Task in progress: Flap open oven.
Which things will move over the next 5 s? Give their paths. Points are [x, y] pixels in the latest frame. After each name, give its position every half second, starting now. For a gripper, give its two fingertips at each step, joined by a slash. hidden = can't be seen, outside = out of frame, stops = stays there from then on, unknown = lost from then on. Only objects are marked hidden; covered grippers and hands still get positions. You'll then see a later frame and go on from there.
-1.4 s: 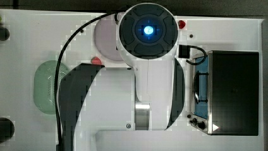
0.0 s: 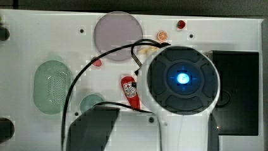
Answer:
blue oven door with black handle: hidden hidden hidden [201, 87] [201, 87] [201, 87] [201, 87] [199, 87] [189, 86] [179, 86] [178, 86]
robot gripper: [159, 83]/[179, 83] [173, 86]/[192, 86] [187, 89]/[205, 90] [199, 91]/[216, 92] [195, 88]/[211, 89] [193, 86]/[205, 86] [194, 86]/[200, 86] [191, 85]/[195, 85] [179, 84]/[182, 84] [167, 85]/[169, 84] [162, 86]/[164, 86]

